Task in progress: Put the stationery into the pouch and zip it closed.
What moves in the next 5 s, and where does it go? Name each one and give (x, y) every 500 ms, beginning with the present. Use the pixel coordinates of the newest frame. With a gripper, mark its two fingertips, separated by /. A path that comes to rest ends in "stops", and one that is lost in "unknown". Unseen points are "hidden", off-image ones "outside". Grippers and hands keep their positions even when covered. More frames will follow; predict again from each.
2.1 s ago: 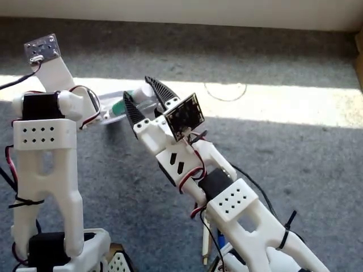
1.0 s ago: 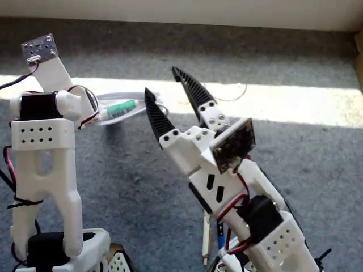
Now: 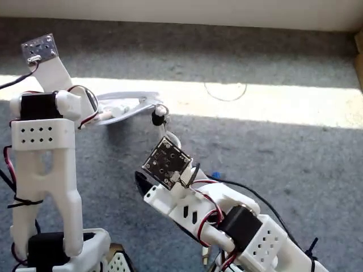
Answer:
right gripper: (136, 172)/(158, 155) (148, 190)/(170, 173) (160, 207)/(182, 188) (171, 222)/(193, 192) (178, 230)/(193, 205) (177, 236)/(188, 210) (178, 240)/(186, 215) (185, 230)/(198, 207) (179, 248)/(185, 223) (189, 230)/(201, 209) (199, 212)/(217, 196)

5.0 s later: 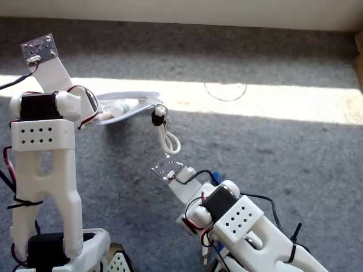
blue marker pen: (219, 211) (219, 211) (219, 211) (220, 209) (222, 207) (223, 205) (219, 196) (206, 175) (181, 149) (148, 127) (130, 87)
right gripper: (199, 212)/(217, 196) (206, 205)/(225, 191) (210, 200)/(230, 190) (211, 199)/(229, 191) (213, 197)/(228, 191) (214, 196)/(227, 192) (212, 181)/(220, 179) (198, 160)/(208, 156) (172, 135)/(184, 130) (138, 112)/(151, 106) (122, 73)/(138, 67)

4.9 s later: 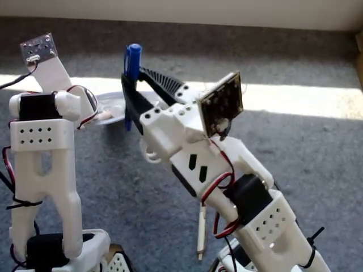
blue marker pen: (131, 88) (128, 87) (130, 98) (126, 105) (117, 107) stops
right gripper: (123, 73)/(140, 68) (118, 77)/(132, 69) (119, 91)/(131, 81) (117, 98)/(132, 81) (124, 101)/(140, 82) (161, 112)/(180, 99) (180, 146)/(198, 138) (189, 165)/(206, 160) (195, 181)/(212, 178) (197, 189)/(213, 188) (199, 191)/(210, 189)

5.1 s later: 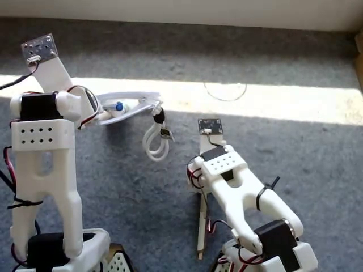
cream pen: (202, 218) (202, 216) (196, 205) (192, 188) (189, 167) (188, 145) (178, 126) (154, 114) (143, 97) (133, 80) (133, 88)
right gripper: (199, 191)/(210, 190) (199, 189)/(206, 188) (193, 177)/(201, 177) (189, 160)/(199, 159) (188, 140)/(198, 139) (189, 119)/(201, 118) (181, 104)/(194, 101) (157, 97)/(170, 91) (142, 82)/(155, 75) (128, 67)/(140, 60) (127, 78)/(138, 69)

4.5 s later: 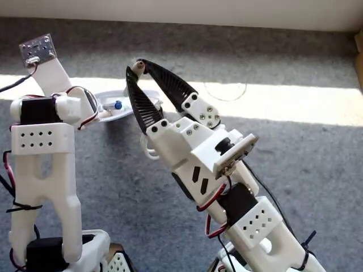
cream pen: (133, 80) (133, 88) (132, 96) (125, 103) (123, 104) (123, 104) (123, 105) (122, 105) (122, 107) stops
right gripper: (128, 67)/(140, 60) (127, 78)/(138, 69) (127, 90)/(137, 79) (127, 91)/(145, 74) (129, 89)/(140, 81) (128, 88)/(145, 78) (123, 93)/(140, 84) (123, 100)/(139, 90) (121, 110)/(138, 99) (122, 112)/(139, 101) (121, 113)/(136, 102)

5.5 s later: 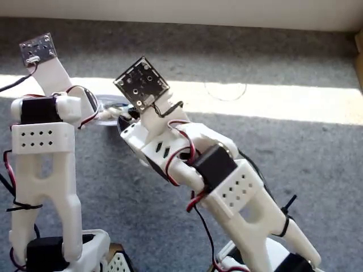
translucent zipper pouch: (123, 110) (124, 108) (124, 108) (124, 108) (124, 109) (124, 107) (123, 106) (123, 105) (126, 105) (130, 106) (134, 108)
green and white glue stick: (120, 113) (120, 110) (120, 110) (120, 110) (120, 112) (120, 110) hidden hidden hidden hidden (128, 110)
blue marker pen: (119, 106) (116, 103) (117, 103) (118, 103) (117, 104) (117, 103) (117, 103) (117, 102) (120, 102) (123, 102) (126, 102)
cream pen: (120, 112) (122, 109) (123, 109) (123, 108) (122, 109) (120, 108) (120, 108) hidden hidden hidden (127, 108)
left gripper: (93, 117)/(95, 113) (93, 117)/(95, 113) (93, 117)/(95, 113) (93, 117)/(95, 113) (93, 117)/(95, 113) (93, 117)/(95, 113) (93, 117)/(95, 113) (93, 117)/(95, 113) (96, 118)/(98, 113) (100, 119)/(102, 114) (103, 120)/(105, 115)
right gripper: (120, 117)/(130, 110) (124, 116)/(134, 108) (125, 112)/(136, 105) (128, 106)/(139, 98) (129, 112)/(139, 105) (121, 106)/(131, 100) (116, 105)/(125, 100) (115, 102)/(123, 98) (123, 104)/(131, 99) (133, 106)/(140, 101) (142, 109)/(149, 104)

